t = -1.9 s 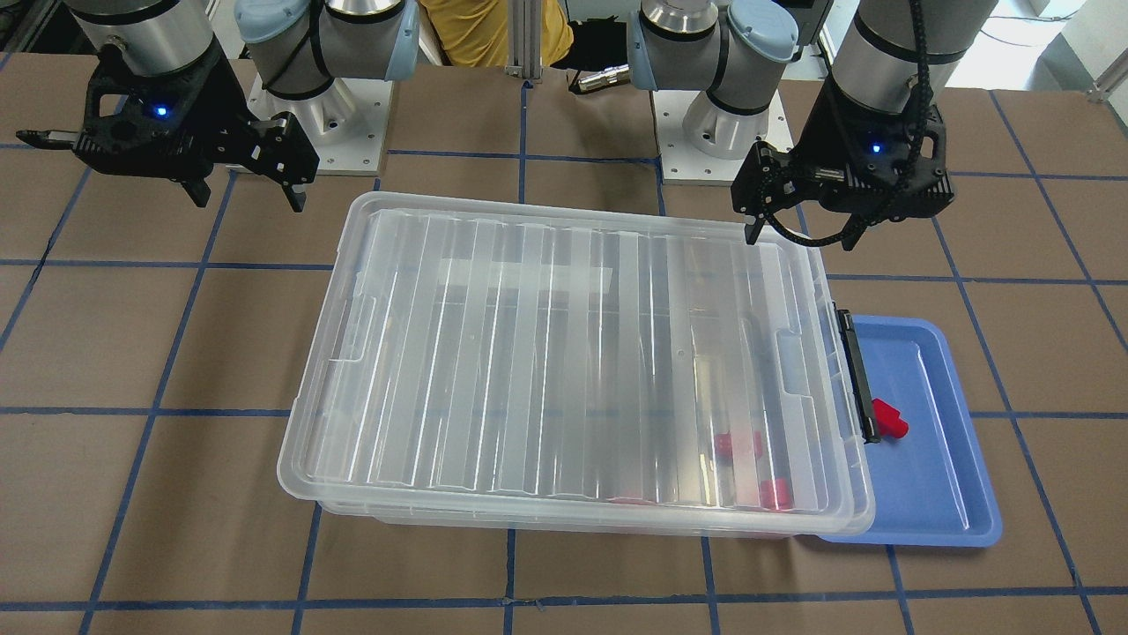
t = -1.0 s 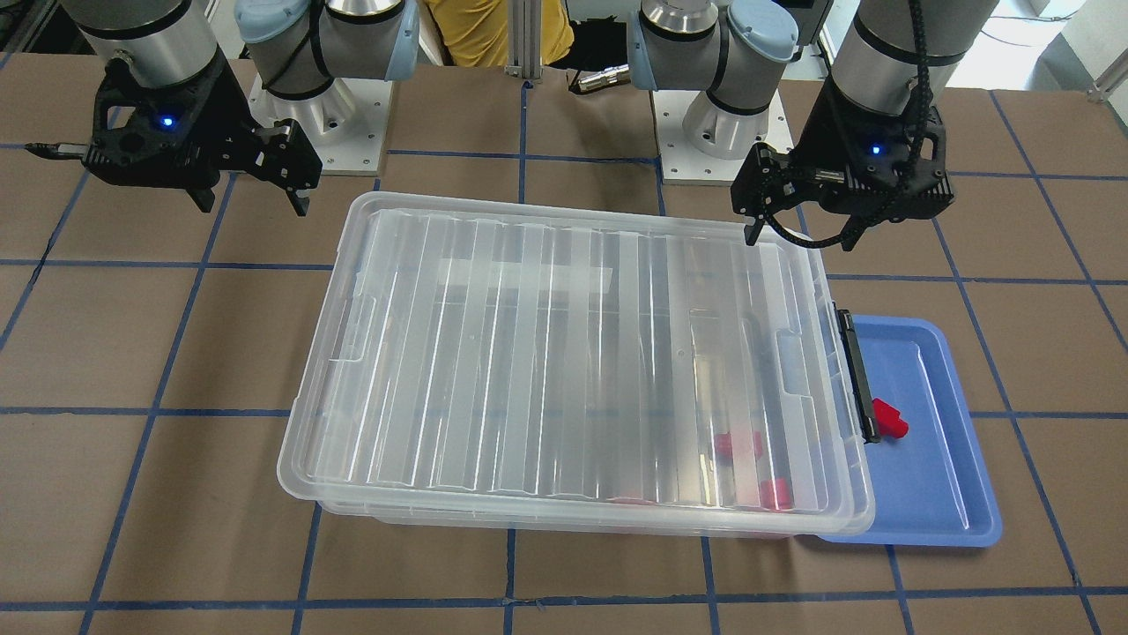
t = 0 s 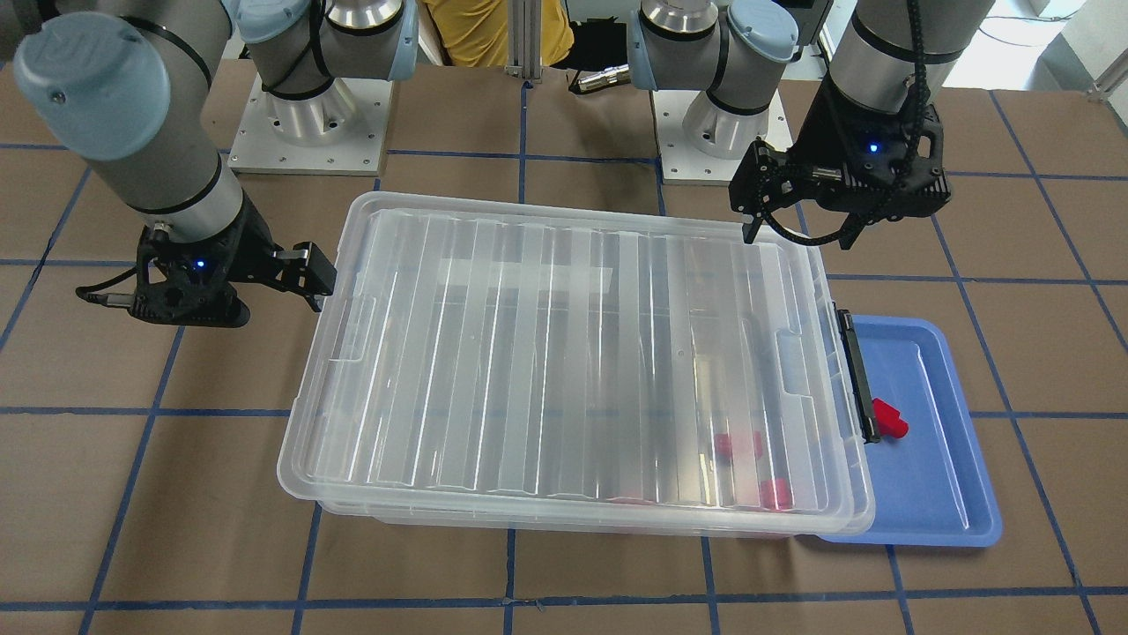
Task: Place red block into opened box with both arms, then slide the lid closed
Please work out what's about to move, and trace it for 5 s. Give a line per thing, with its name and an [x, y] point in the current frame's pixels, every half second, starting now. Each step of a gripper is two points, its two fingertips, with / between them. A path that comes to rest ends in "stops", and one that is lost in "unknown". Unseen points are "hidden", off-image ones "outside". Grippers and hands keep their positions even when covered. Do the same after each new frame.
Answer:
clear plastic lid: [578, 356] [578, 356] [576, 356] [567, 357] [544, 358] [522, 358] [500, 357] [478, 356] [456, 354] [434, 353] [415, 353]
robot's left gripper: [837, 244]/[749, 238] [834, 237]/[746, 230] [828, 237]/[741, 226] [817, 239]/[732, 226] [809, 250]/[725, 235] [805, 247]/[723, 232] [815, 244]/[733, 233] [901, 261]/[826, 269] [975, 320]/[918, 338] [970, 391]/[920, 407] [942, 405]/[901, 429]
robot's right gripper: [316, 305]/[236, 300] [326, 323]/[249, 319] [329, 326]/[254, 323] [327, 330]/[251, 330] [301, 335]/[224, 336] [286, 337]/[209, 338] [261, 338]/[183, 341] [233, 338]/[154, 343] [206, 338]/[127, 343] [190, 335]/[110, 343] [169, 333]/[89, 340]

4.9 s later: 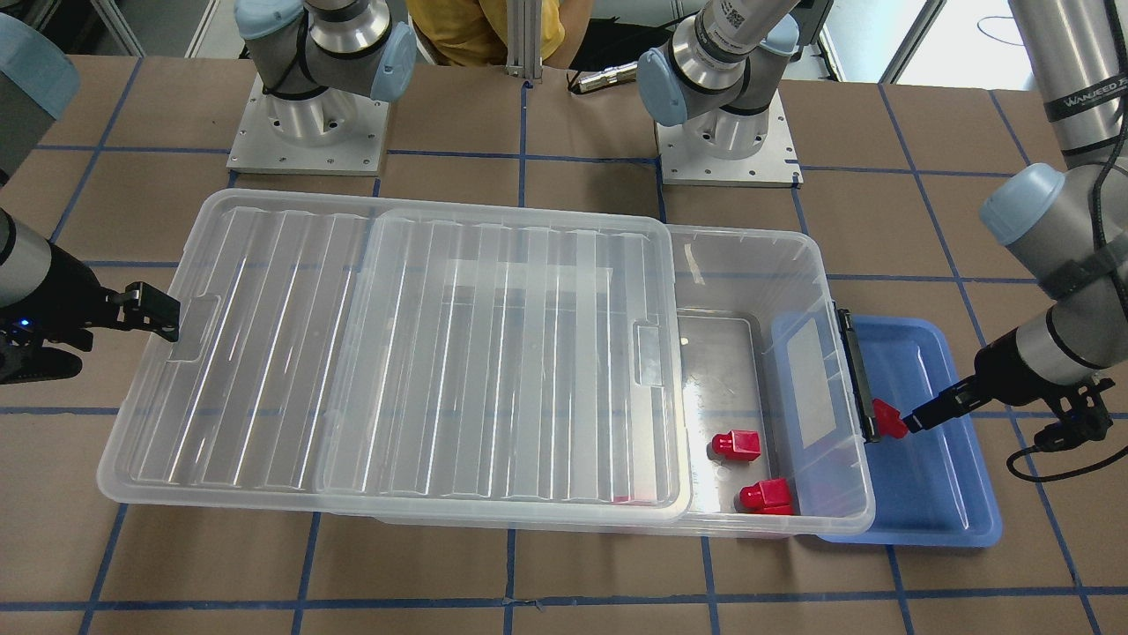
red block: [888, 420] [888, 420] [888, 419] [908, 401] [932, 369] [836, 338] [772, 330] [744, 349] [733, 358] [725, 364] [718, 371]
robot's left gripper: [952, 404]/[908, 426] [913, 404]/[877, 431] [898, 406]/[867, 430] [901, 415]/[887, 425] [946, 366]/[928, 375] [845, 311]/[819, 313] [766, 331]/[742, 331] [745, 348]/[722, 348] [736, 358]/[713, 357] [731, 366]/[709, 366] [730, 369]/[705, 368]
robot's right gripper: [172, 334]/[92, 341] [166, 332]/[86, 339] [161, 306]/[74, 305] [174, 249]/[84, 241] [189, 235]/[99, 230] [205, 233]/[114, 230] stops

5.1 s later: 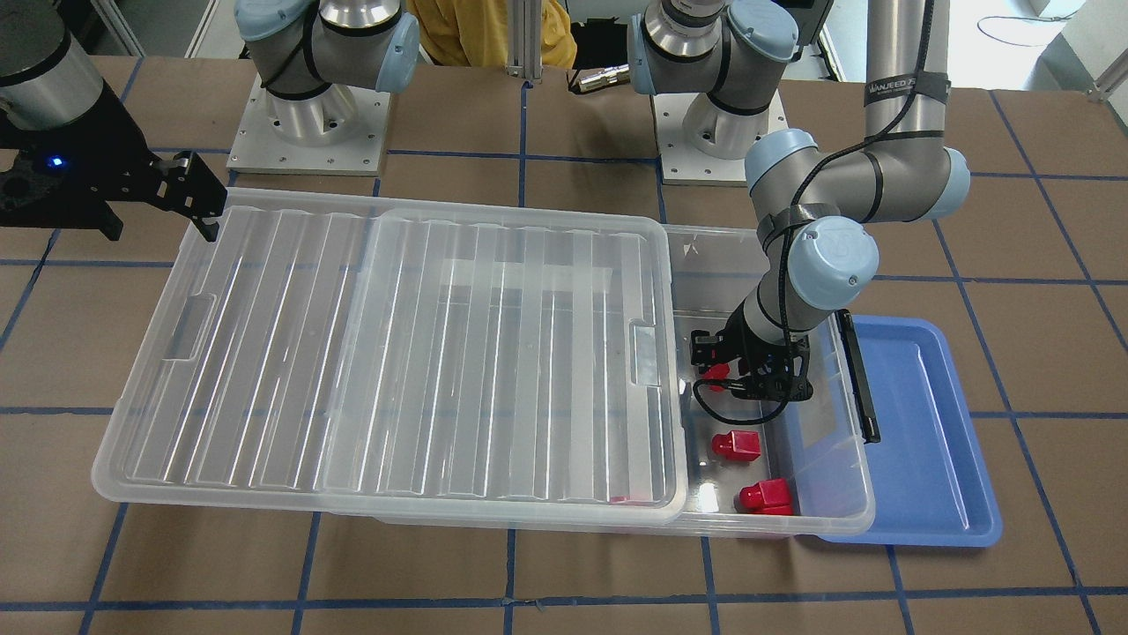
clear plastic lid: [411, 353] [411, 353] [411, 353] [411, 353] [411, 353] [411, 353] [414, 353] [424, 353] [467, 355] [516, 358] [540, 358]
robot's left gripper: [735, 370]/[703, 368] [774, 361]/[710, 360] [812, 285]/[733, 281] [820, 226]/[732, 219] [827, 226]/[740, 220] [847, 227]/[759, 221] stops
robot's right gripper: [211, 236]/[122, 233] [208, 238]/[119, 235] [185, 255]/[97, 251] [139, 275]/[55, 273] [120, 293]/[39, 293] [135, 305]/[59, 305] [150, 308]/[75, 308] [171, 313]/[97, 312] [209, 320]/[134, 319] [261, 321]/[186, 319] [293, 320]/[218, 318]

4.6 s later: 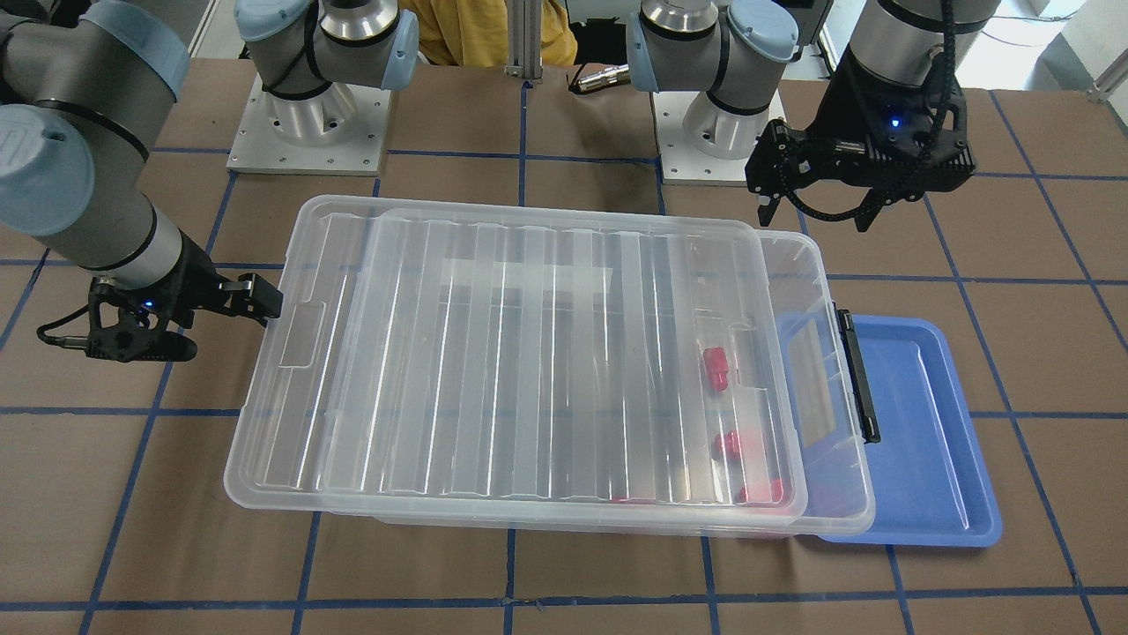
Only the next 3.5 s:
clear plastic lid: [524, 358] [543, 358] [562, 358] [571, 358] stops
robot's right gripper: [269, 321]/[194, 319] [296, 319]/[221, 318] [310, 319]/[235, 319] [311, 321]/[237, 322] [284, 304]/[201, 304] [288, 244]/[203, 238] [305, 227]/[220, 221] [302, 221]/[217, 215]

